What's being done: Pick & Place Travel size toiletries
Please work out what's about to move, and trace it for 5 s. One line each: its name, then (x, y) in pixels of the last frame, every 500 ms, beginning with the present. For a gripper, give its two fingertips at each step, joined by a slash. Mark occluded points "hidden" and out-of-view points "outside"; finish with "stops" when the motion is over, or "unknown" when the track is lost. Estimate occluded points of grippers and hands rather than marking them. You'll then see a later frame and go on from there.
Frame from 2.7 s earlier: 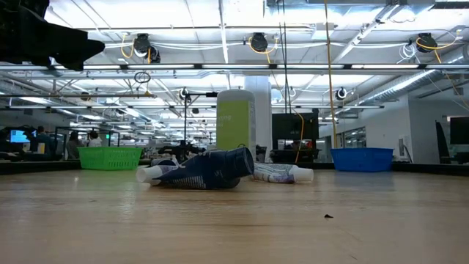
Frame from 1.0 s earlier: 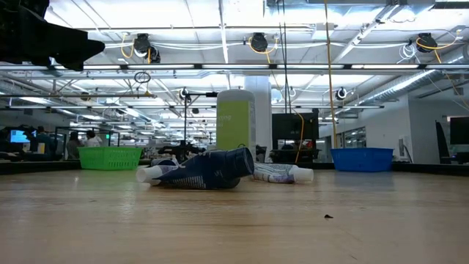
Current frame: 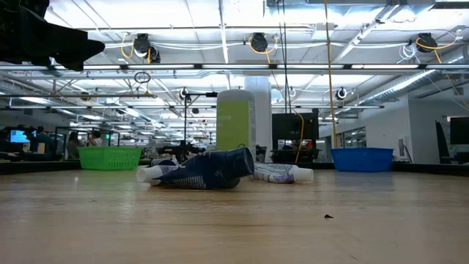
robot's left gripper: (106, 46)/(90, 37) (105, 46)/(90, 37) (106, 46)/(90, 37) (105, 46)/(90, 37) (106, 45)/(90, 37) (105, 40)/(90, 25) (114, 66)/(108, 53) (139, 86)/(143, 78) (190, 111)/(190, 118) (229, 135)/(224, 141) (224, 146)/(218, 151)
robot's right gripper: outside outside (384, 45)/(384, 45) (339, 68)/(339, 68) (341, 73)/(341, 73) (351, 68)/(351, 68) (351, 69)/(351, 69) (350, 70)/(350, 70) (351, 72)/(351, 72) (351, 77)/(351, 77) (352, 79)/(352, 79)

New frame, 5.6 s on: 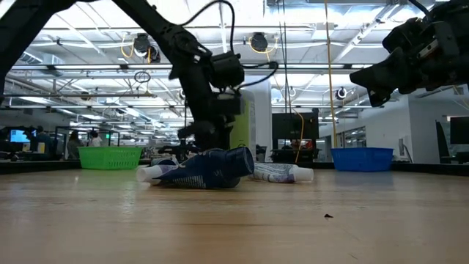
dark gray labeled deodorant stick: hidden hidden (237, 157) (232, 93) (191, 74) (157, 80) (131, 90) (116, 99) (110, 109) (104, 119) (108, 126)
robot's left gripper: (223, 165)/(216, 170) (221, 169)/(216, 173) (225, 163)/(223, 166) (229, 104)/(227, 99) (189, 87)/(189, 80) (154, 93)/(157, 87) (125, 102)/(137, 100) (107, 111)/(119, 110) (89, 125)/(102, 125) (91, 128)/(106, 129) (102, 129)/(117, 129)

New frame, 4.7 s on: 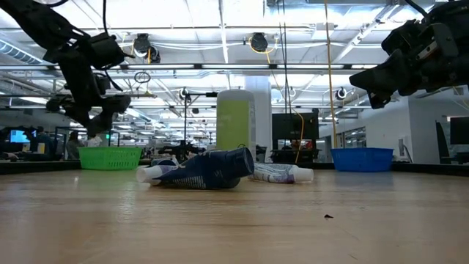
dark gray toiletry bottle: (216, 175) (216, 175) (216, 175) (216, 175) (216, 175) (216, 175) (220, 175) (234, 173) (239, 173) stops
robot's left gripper: (94, 128)/(111, 128) (104, 131)/(120, 131) (104, 130)/(126, 131) (136, 129)/(147, 121) (164, 117)/(163, 97) (215, 96)/(197, 100) (231, 141)/(205, 161) (235, 157)/(210, 176) (242, 158)/(221, 174) (240, 161)/(221, 173) (241, 162)/(220, 166)

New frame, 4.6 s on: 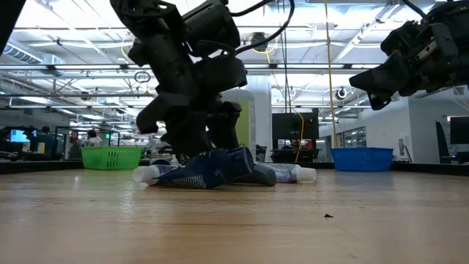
dark gray toiletry bottle: (239, 173) (239, 173) (240, 173) (240, 173) (241, 173) (241, 173) (241, 173) (237, 153) (228, 99) (224, 71) (210, 94)
robot's left gripper: (240, 162)/(222, 171) (241, 162)/(220, 167) (239, 178)/(222, 185) (241, 176)/(223, 184) (239, 176)/(228, 182) (237, 178)/(225, 184) (237, 178)/(225, 184) (235, 170)/(224, 175) (235, 107)/(225, 106) (230, 78)/(219, 71) (221, 109)/(212, 100)

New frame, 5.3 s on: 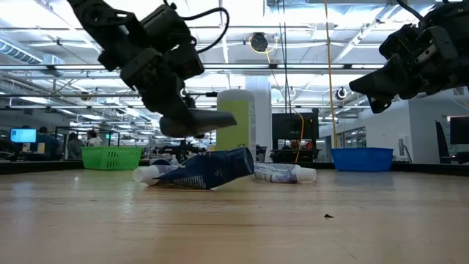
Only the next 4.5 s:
dark gray toiletry bottle: (196, 123) (168, 109) (134, 105) (108, 118) (108, 125) hidden hidden hidden hidden hidden
robot's left gripper: (205, 133)/(199, 126) (180, 112)/(179, 108) (134, 106)/(143, 105) (106, 123)/(120, 122) (106, 133)/(123, 132) (106, 133)/(127, 132) (131, 127)/(144, 121) (149, 122)/(155, 113) (158, 109)/(154, 99) (157, 104)/(153, 97)
robot's right gripper: (352, 86)/(352, 86) (352, 88)/(352, 88) (352, 88)/(352, 88) (352, 88)/(352, 88) (352, 88)/(352, 88) (352, 88)/(352, 88) (352, 88)/(352, 88) (352, 87)/(352, 87) (349, 56)/(349, 56) (321, 33)/(319, 37)

